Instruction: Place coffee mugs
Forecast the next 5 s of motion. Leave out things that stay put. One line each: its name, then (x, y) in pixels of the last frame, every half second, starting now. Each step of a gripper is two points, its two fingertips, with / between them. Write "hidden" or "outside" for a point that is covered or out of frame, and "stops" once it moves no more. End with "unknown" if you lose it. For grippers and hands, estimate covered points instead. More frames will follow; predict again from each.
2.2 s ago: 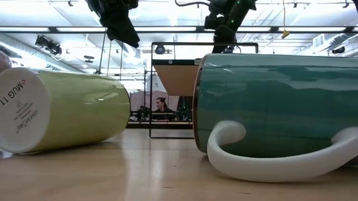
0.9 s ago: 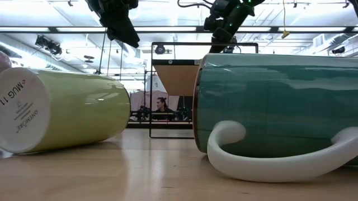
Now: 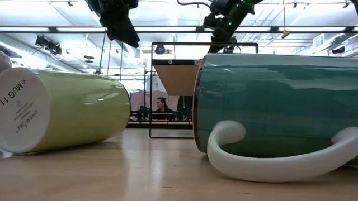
light green mug: (62, 110) (62, 110) (62, 110) (62, 110) (62, 110) (62, 110) (57, 110) (54, 110) (53, 110) (67, 108) (84, 107)
robot's left gripper: (138, 47)/(139, 41) (138, 44)/(138, 37) (131, 27)/(125, 14) (116, 50)/(107, 36) (111, 70)/(100, 55) (110, 75)/(99, 60) (106, 88)/(94, 70) (94, 93)/(81, 72) (86, 92)/(70, 72) (76, 97)/(56, 76) (74, 84)/(64, 75)
robot's right gripper: (207, 57)/(207, 57) (213, 24)/(212, 25) outside/(234, 4) outside outside outside/(229, 1) stops

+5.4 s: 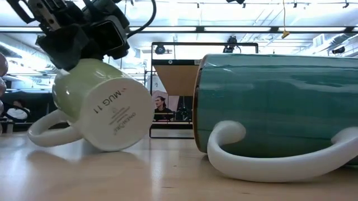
light green mug: (98, 105) (84, 77) (88, 60) (95, 54) (99, 69) (104, 101) (110, 108) (113, 109) stops
robot's left gripper: (73, 76)/(70, 71) (64, 45)/(61, 39) (81, 32)/(80, 28) (94, 32)/(94, 30) (98, 60)/(98, 59) (106, 90)/(107, 89) (112, 98)/(112, 97) (116, 99)/(117, 98) (121, 99)/(123, 98) (126, 88)/(128, 85) (117, 54)/(119, 49)
robot's right gripper: outside/(229, 1) outside outside outside (251, 12)/(246, 17) stops

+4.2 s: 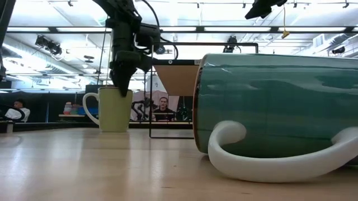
light green mug: (113, 109) (113, 109) (113, 109) (113, 109) (113, 109) (113, 109) (113, 109) (113, 109) (114, 109) (119, 97) (124, 82)
robot's left gripper: (122, 98)/(124, 96) (127, 76)/(129, 72) (101, 57)/(103, 53) (86, 89)/(88, 88) (92, 91)/(94, 91) (94, 92)/(97, 92) (95, 102)/(97, 103) (96, 102)/(98, 103) (98, 102)/(98, 103) (101, 97)/(102, 97) (108, 77)/(109, 77)

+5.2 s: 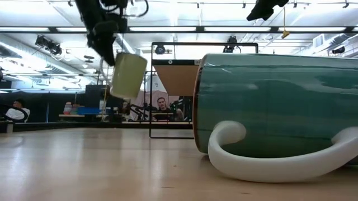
light green mug: (126, 75) (148, 54) (165, 47) (172, 60) (176, 64) (178, 64) stops
robot's left gripper: (113, 66)/(114, 65) (134, 41)/(135, 40) (153, 42)/(155, 41) (158, 60)/(159, 59) (164, 62)/(166, 62) (166, 62)/(168, 61) (165, 62)/(168, 61) (164, 63)/(169, 61) (156, 53)/(160, 50) (134, 39)/(135, 33) (129, 51)/(128, 42)
robot's right gripper: (252, 13)/(248, 19) (252, 13)/(248, 19) (251, 14)/(247, 20) (251, 15)/(247, 21) (251, 15)/(247, 21) (251, 15)/(247, 21) (251, 15)/(247, 21) (251, 15)/(247, 21) (251, 14)/(247, 21) outside/(254, 10) (301, 5)/(288, 20)

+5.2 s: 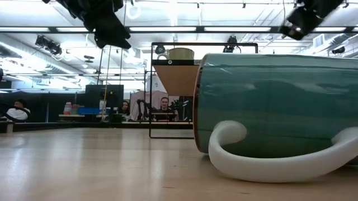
robot's right gripper: (324, 19)/(309, 34) (349, 58)/(333, 69) (357, 75)/(341, 84) (352, 84)/(336, 91) (346, 92)/(334, 98) (340, 95)/(337, 96) (324, 96)/(323, 96) (302, 76)/(302, 76) (285, 72)/(285, 72) (283, 83)/(284, 83) (293, 99)/(294, 99)

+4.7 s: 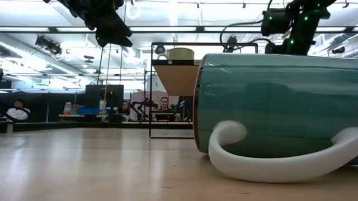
robot's right gripper: (284, 89)/(285, 89) (298, 104)/(299, 104) (296, 104)/(298, 104) (294, 104)/(300, 104) (288, 99)/(296, 99) (267, 65)/(271, 68) (292, 75)/(289, 77) (296, 89)/(291, 90) (296, 98)/(291, 97) (297, 102)/(292, 101) (298, 108)/(298, 108)

